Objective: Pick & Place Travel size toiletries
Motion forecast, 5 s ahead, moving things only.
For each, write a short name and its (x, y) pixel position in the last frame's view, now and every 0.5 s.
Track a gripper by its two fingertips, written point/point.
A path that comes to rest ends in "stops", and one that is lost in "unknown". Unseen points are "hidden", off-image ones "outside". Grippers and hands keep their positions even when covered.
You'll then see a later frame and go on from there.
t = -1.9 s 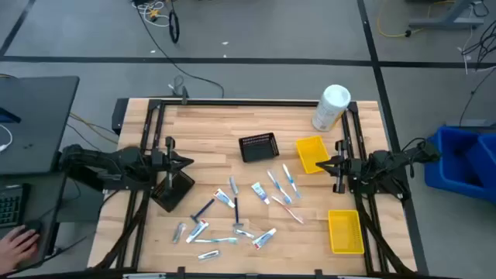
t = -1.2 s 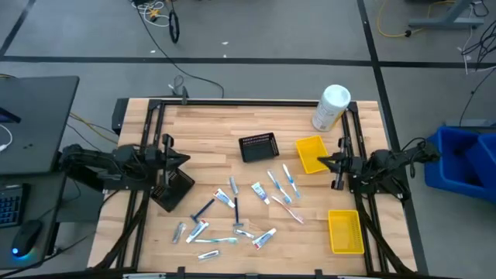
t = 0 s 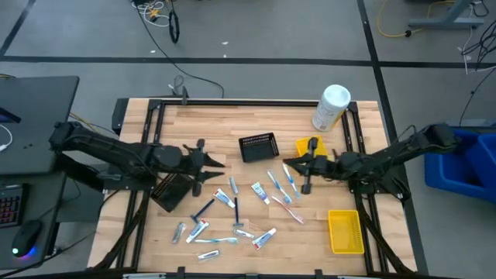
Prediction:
blue and white toothpaste tube: (224, 198) (224, 198) (224, 198) (224, 198) (224, 198) hidden hidden (173, 187) (172, 194) (174, 197) (176, 194)
robot's left gripper: (226, 169)/(226, 175) (232, 188)/(231, 196) (232, 199)/(230, 208) (229, 197)/(227, 206) (227, 198)/(226, 203) (228, 192)/(227, 196) (195, 175)/(197, 179) (176, 178)/(179, 181) (174, 187)/(177, 191) (182, 180)/(186, 186) (182, 177)/(187, 183)
robot's right gripper: (281, 160)/(281, 160) (264, 179)/(265, 172) (263, 185)/(263, 173) (263, 186)/(264, 173) (263, 186)/(264, 174) (263, 186)/(264, 173) (263, 181)/(264, 169) (263, 178)/(264, 166) stops

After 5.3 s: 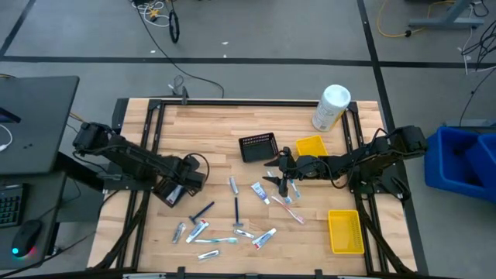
blue and white toothpaste tube: (177, 191) (185, 178) (190, 171) stops
black plastic basket: (174, 186) (184, 171) (188, 164) stops
blue and white toothbrush: (279, 187) (279, 187) (279, 187) (279, 187) (279, 187) (279, 187) (279, 186) (278, 186) (269, 171) (259, 155) (258, 146)
robot's left gripper: (184, 172)/(189, 178) (191, 158)/(196, 163) (198, 150)/(204, 155) (218, 172)/(221, 179) (226, 187)/(227, 195) stops
robot's right gripper: (263, 178)/(264, 165) (262, 178)/(264, 165) (263, 177)/(264, 166) (263, 178)/(265, 166) (264, 187)/(264, 174) (278, 192)/(281, 181) (278, 188)/(282, 179) (277, 185)/(278, 183) (269, 178)/(269, 177) (257, 149)/(257, 148) (260, 146)/(260, 144)

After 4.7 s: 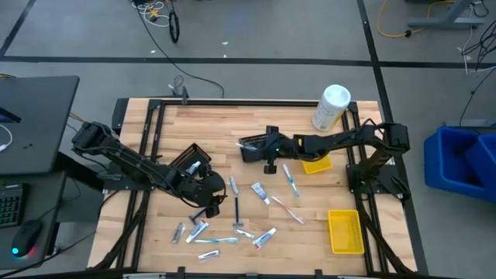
robot's left gripper: (226, 188)/(227, 196) (226, 188)/(227, 196) (226, 188)/(227, 196) (226, 188)/(228, 196) (226, 186)/(228, 194) (227, 176)/(230, 184) (233, 176)/(235, 184) (234, 180)/(236, 188) (234, 177)/(236, 185) (234, 195)/(235, 204) (204, 203)/(207, 210)
robot's right gripper: (257, 149)/(257, 148) (260, 147)/(260, 144) (259, 150)/(260, 141) (258, 165)/(259, 154) (263, 194)/(263, 183) (266, 200)/(269, 187) (267, 204)/(270, 192) (267, 205)/(270, 193) (265, 201)/(268, 189) stops

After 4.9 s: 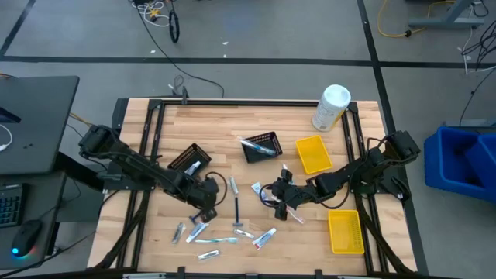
dark blue razor: (202, 212) hidden hidden hidden (244, 190) (248, 184) (249, 183) (249, 183) (249, 183) (252, 183) (271, 171)
robot's left gripper: (208, 201)/(211, 207) (197, 206)/(201, 213) (198, 206)/(199, 208) (223, 200)/(224, 202) (241, 190)/(242, 192) (244, 184)/(244, 186) (245, 184)/(245, 185) (245, 183)/(245, 186) (244, 183)/(245, 186) (244, 181)/(245, 187) (245, 173)/(246, 179)
robot's right gripper: (264, 201)/(267, 189) (264, 200)/(266, 189) (262, 199)/(264, 187) (256, 198)/(257, 187) (252, 198)/(251, 186) (251, 191)/(251, 182) (250, 188)/(250, 182) (251, 186)/(251, 183) (251, 185)/(251, 183) (253, 186)/(253, 183) (273, 176)/(274, 174)

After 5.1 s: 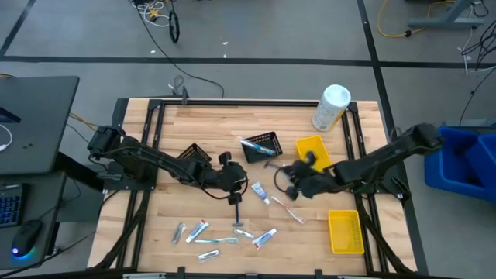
dark blue razor: (277, 167) (318, 153) (314, 155) (310, 158) stops
robot's left gripper: (247, 174)/(248, 180) (248, 173)/(250, 180) (249, 173)/(250, 180) (250, 174)/(251, 180) (250, 179)/(251, 185) (250, 179)/(251, 185) (248, 184)/(250, 190) (241, 192)/(242, 199) (239, 187)/(240, 192) (232, 180)/(234, 186) (227, 168)/(228, 174)
robot's right gripper: (285, 169)/(286, 167) (320, 156)/(322, 154) (313, 160)/(316, 158) (305, 160)/(311, 153) (280, 169)/(284, 160) (281, 172)/(284, 163) (271, 182)/(272, 169) (264, 202)/(264, 189) (260, 200)/(263, 188) (260, 195)/(262, 182) (264, 184)/(267, 171)

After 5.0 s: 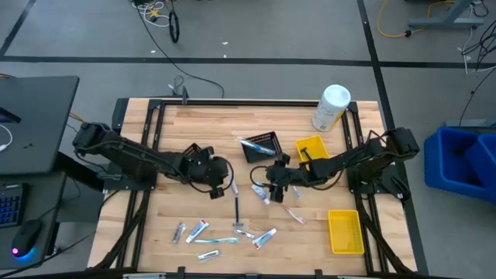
robot's left gripper: (227, 168)/(228, 174) (229, 166)/(231, 171) (231, 169)/(233, 174) (238, 190)/(238, 196) (236, 202)/(237, 208) (237, 209)/(238, 215) (236, 218)/(236, 224) (231, 223)/(231, 230) (232, 217)/(233, 224) stops
robot's right gripper: (264, 184)/(267, 171) (284, 182)/(290, 172) (280, 188)/(285, 179) (273, 200)/(276, 187) (274, 208)/(275, 196) (274, 214)/(274, 199) (264, 227)/(263, 212) (259, 236)/(258, 222) (249, 239)/(249, 226) (247, 240)/(248, 226) (249, 235)/(249, 229)

